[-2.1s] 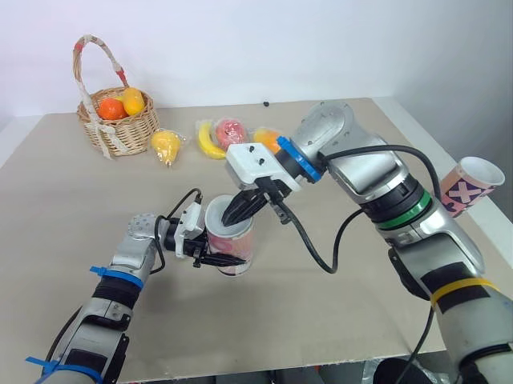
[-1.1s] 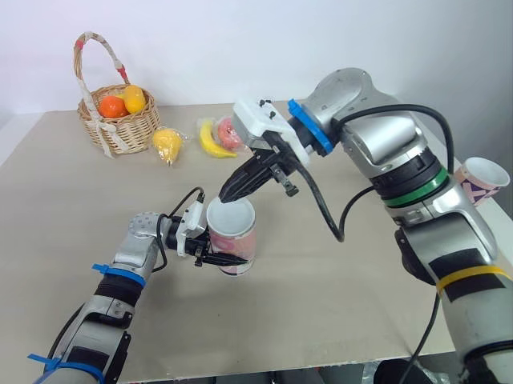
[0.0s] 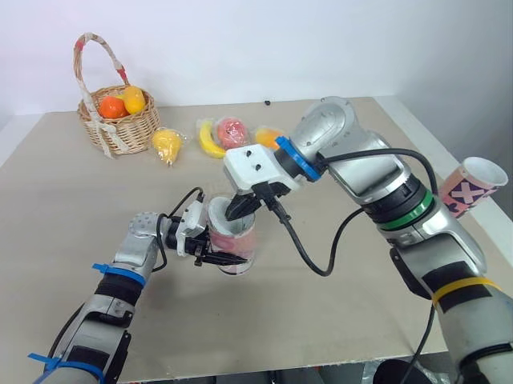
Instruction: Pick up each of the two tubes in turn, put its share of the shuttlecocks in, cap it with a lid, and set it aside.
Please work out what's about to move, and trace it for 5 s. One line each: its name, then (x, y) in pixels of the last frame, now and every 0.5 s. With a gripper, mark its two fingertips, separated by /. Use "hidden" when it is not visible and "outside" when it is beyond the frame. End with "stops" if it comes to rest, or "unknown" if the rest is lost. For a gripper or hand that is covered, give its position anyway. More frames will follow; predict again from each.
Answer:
white round lid: (228, 215) (233, 214) (232, 214) (232, 214) (234, 210) (255, 203) (295, 234) (290, 246) stops
right gripper: (225, 215)/(228, 220) (229, 202)/(233, 211) (228, 182)/(234, 200) (215, 183)/(221, 204) (216, 187)/(218, 195) (244, 176)/(247, 183) (285, 214)/(287, 218) (286, 218)/(289, 229) (289, 204)/(293, 226) (282, 214)/(284, 235) (283, 215)/(285, 237)

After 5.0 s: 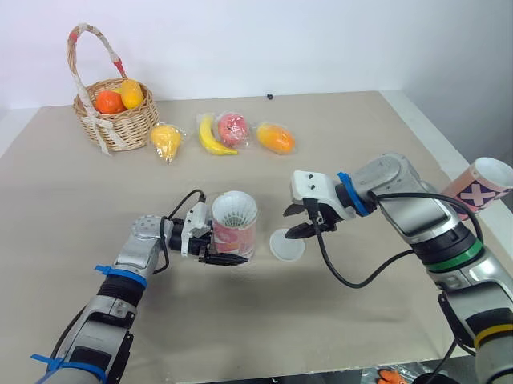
white round lid: (287, 246) (285, 243) (285, 235) (284, 235) (285, 235) (287, 235) (266, 220) (245, 205) (232, 204) (228, 208) (232, 210)
right gripper: (283, 215)/(285, 237) (284, 218)/(285, 240) (279, 223)/(282, 243) (288, 220)/(293, 240) (282, 211)/(284, 226) (282, 221)/(283, 226) (257, 206)/(259, 211) (232, 190)/(234, 196) (218, 187)/(221, 194) (216, 191)/(219, 198) (220, 192)/(226, 200)

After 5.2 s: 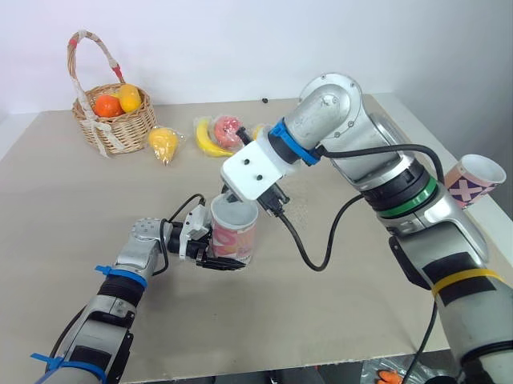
pink shuttlecock tube: (233, 232) (234, 232) (233, 232) (233, 233) (230, 234) (232, 233) (232, 234) (231, 234) (228, 232) (225, 229) (220, 226)
white round lid: (234, 210) (235, 210) (234, 211) (233, 213) (230, 213) (231, 212) (232, 212) (231, 213) (227, 211) (224, 207) (216, 204)
left gripper: (242, 233)/(246, 266) (242, 233)/(246, 266) (242, 233)/(246, 266) (241, 234)/(245, 266) (240, 234)/(244, 267) (243, 234)/(248, 267) (235, 234)/(237, 270) (211, 233)/(211, 271) (181, 226)/(181, 266) (179, 218)/(177, 264) (164, 217)/(167, 260)
right gripper: (222, 192)/(228, 201) (222, 158)/(236, 188) (231, 176)/(236, 191) (224, 208)/(227, 213) (221, 213)/(223, 218) (245, 188)/(248, 193) (275, 199)/(274, 219) (290, 222)/(284, 257) (253, 233)/(248, 269) (226, 231)/(221, 266) (218, 229)/(210, 258)

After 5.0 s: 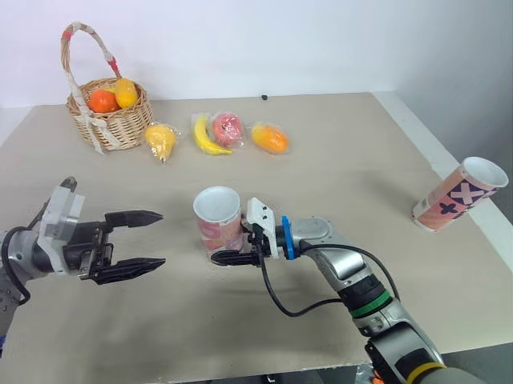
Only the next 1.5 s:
pink shuttlecock tube: (220, 226) (309, 164) (385, 164) (401, 176)
white round lid: (216, 204) (317, 136) (407, 137) (425, 150)
left gripper: (164, 217)/(167, 260) (224, 180)/(232, 219) (257, 171)/(270, 203) (264, 167)/(282, 195)
right gripper: (218, 229)/(210, 258) (305, 166)/(281, 188) (380, 166)/(355, 178) (395, 179)/(365, 192)

